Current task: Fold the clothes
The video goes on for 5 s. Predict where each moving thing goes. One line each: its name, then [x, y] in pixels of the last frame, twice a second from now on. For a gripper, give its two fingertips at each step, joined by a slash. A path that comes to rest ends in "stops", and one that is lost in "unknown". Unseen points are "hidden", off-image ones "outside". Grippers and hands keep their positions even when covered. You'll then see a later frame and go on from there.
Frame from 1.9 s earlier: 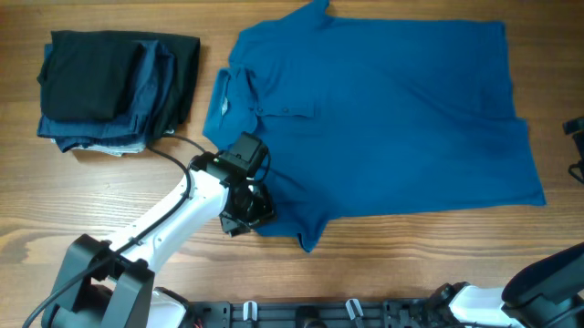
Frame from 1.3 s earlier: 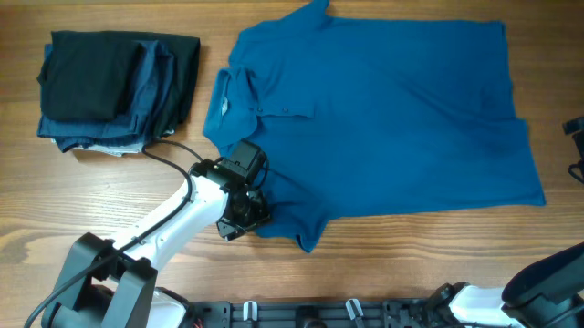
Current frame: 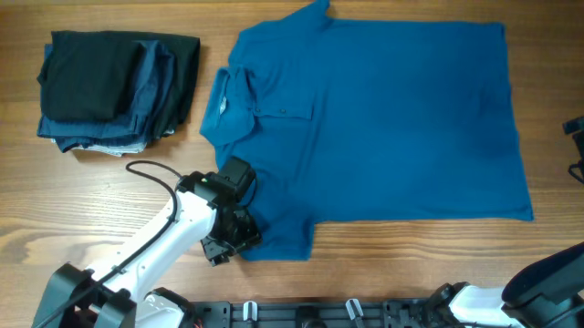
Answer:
robot's left gripper: [230, 259]/[255, 247] [217, 230]/[240, 221] [225, 237]/[246, 228] [228, 246]/[248, 237] [245, 248]/[256, 242] [244, 246]/[258, 239] [238, 246]/[253, 238] [255, 244]/[255, 244] [263, 263]/[265, 262] [255, 222]/[277, 214] [223, 178]/[242, 168]

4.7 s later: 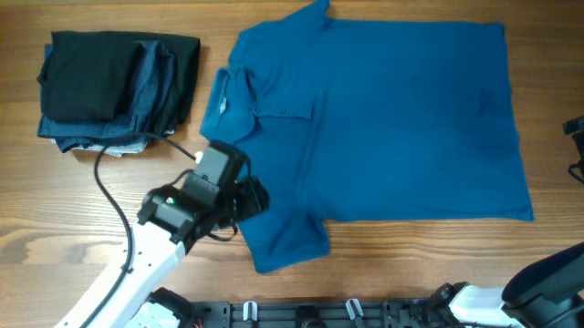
robot's left gripper: [243, 205]/[266, 195] [218, 169]/[237, 161] [215, 168]/[238, 159] [213, 166]/[235, 156] [217, 161]/[239, 151] [218, 157]/[239, 148] [220, 153]/[238, 145] [226, 69]/[226, 69] [256, 27]/[256, 27] [263, 36]/[263, 36] outside
robot's right gripper: [573, 125]/outside [575, 124]/outside [551, 140]/[563, 177] [528, 185]/[528, 185] [518, 199]/[518, 199] [523, 207]/[523, 207] [539, 196]/[539, 196] [580, 119]/outside stops

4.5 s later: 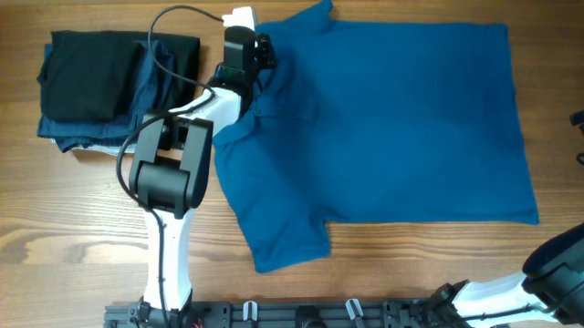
robot's left gripper: [263, 36]/[263, 36] outside [262, 34]/[262, 34] [262, 48]/[262, 48] [272, 73]/[272, 73] outside [259, 27]/[275, 24] [236, 39]/[247, 29] [253, 58]/[264, 48] [255, 63]/[267, 51] [258, 60]/[269, 45]

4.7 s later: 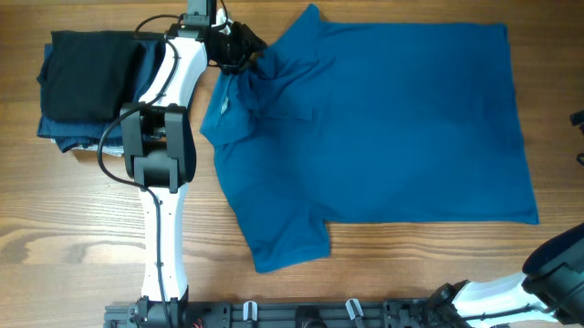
robot's left gripper: [256, 60]/[268, 46] [265, 61]/[276, 46] [271, 48]/[271, 48] [262, 54]/[272, 42] [273, 54]/[273, 54] [273, 41]/[274, 41] [317, 86]/[321, 87] [302, 65]/[332, 71] [281, 46]/[301, 41] [295, 58]/[313, 53] [299, 62]/[311, 59]

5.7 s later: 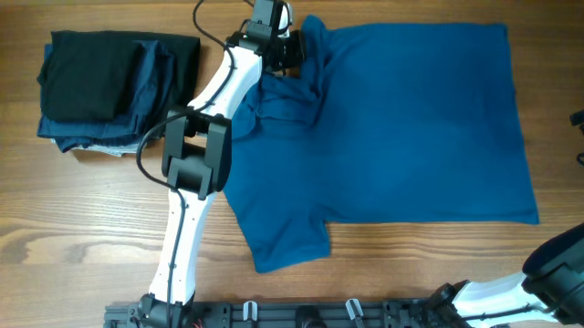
robot's left gripper: [308, 51]/[308, 51] [330, 56]/[331, 56] [360, 80]/[376, 89] [306, 58]/[326, 59] [305, 45]/[321, 43] [310, 56]/[325, 54] [321, 59]/[336, 57] [327, 54]/[329, 54] [319, 53]/[328, 51] [318, 53]/[328, 51] [320, 59]/[328, 58]

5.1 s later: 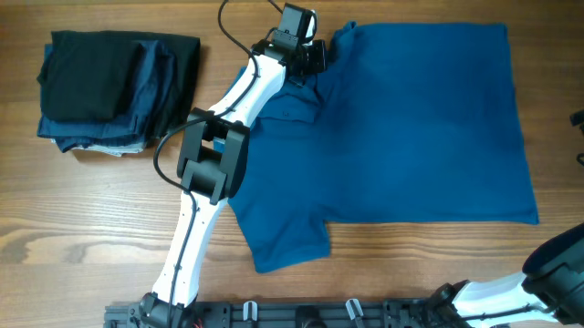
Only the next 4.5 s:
robot's left gripper: [321, 59]/[327, 58] [315, 53]/[315, 53] [289, 22]/[289, 22] outside [194, 15]/[222, 7] [238, 51]/[238, 51] [243, 82]/[243, 82] [238, 84]/[238, 84] [219, 105]/[219, 105] [203, 114]/[203, 114]

